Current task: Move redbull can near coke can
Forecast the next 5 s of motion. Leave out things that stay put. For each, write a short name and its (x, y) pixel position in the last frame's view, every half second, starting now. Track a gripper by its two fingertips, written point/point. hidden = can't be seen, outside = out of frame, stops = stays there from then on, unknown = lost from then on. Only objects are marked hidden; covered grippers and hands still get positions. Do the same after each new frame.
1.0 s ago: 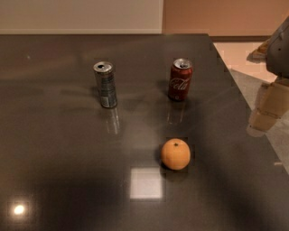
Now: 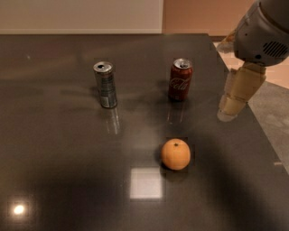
slim silver Red Bull can: (106, 84) (106, 84) (106, 84) (106, 84) (106, 84) (106, 84) (106, 84) (102, 86) (103, 83) (122, 75) (135, 70)
robot gripper: (225, 117)/(220, 48) (192, 104)/(190, 41) (161, 99)/(164, 39) (134, 96)/(142, 40) (112, 96)/(125, 45) (100, 98)/(115, 49) (93, 97)/(108, 54) (95, 89)/(104, 69) (100, 83)/(106, 70) (117, 74)/(123, 62) (132, 69)/(137, 58)

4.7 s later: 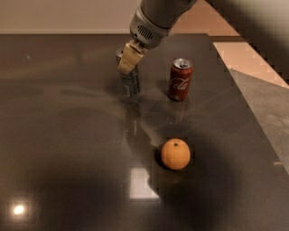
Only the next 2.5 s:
slim silver Red Bull can: (128, 72) (139, 69) (147, 68) (152, 68) (155, 68) (159, 67)
robot gripper: (123, 71)/(129, 60) (136, 67)/(141, 57) (144, 66)/(148, 55) (148, 67)/(153, 55) (149, 68)/(157, 52) (150, 70)/(160, 50)

